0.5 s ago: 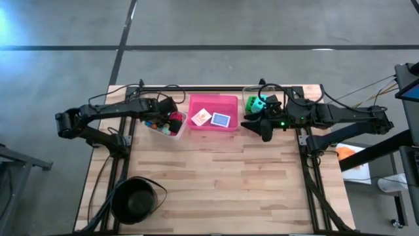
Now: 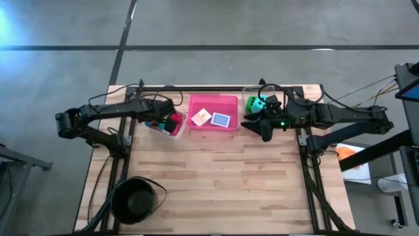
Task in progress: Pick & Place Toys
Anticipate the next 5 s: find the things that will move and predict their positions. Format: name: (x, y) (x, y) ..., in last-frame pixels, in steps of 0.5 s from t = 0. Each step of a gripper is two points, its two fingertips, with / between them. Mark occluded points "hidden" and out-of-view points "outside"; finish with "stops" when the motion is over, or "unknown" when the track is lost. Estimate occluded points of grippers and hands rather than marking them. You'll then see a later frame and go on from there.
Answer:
robot's left gripper: (155, 120)/(168, 125) (156, 121)/(168, 127) (154, 120)/(165, 126) (159, 119)/(169, 124) (173, 118)/(173, 119) (177, 119)/(177, 120) (170, 126)/(170, 126) (162, 131)/(162, 131) (165, 141)/(165, 141) (167, 147)/(167, 148) (170, 143)/(170, 143)
robot's right gripper: (241, 124)/(244, 118) (241, 125)/(244, 119) (241, 125)/(244, 119) (246, 119)/(248, 114) (252, 114)/(252, 114) (264, 108)/(264, 108) (266, 113)/(266, 113) (274, 119)/(274, 119) (268, 135)/(268, 135) (265, 139)/(264, 139) (262, 142)/(262, 141)

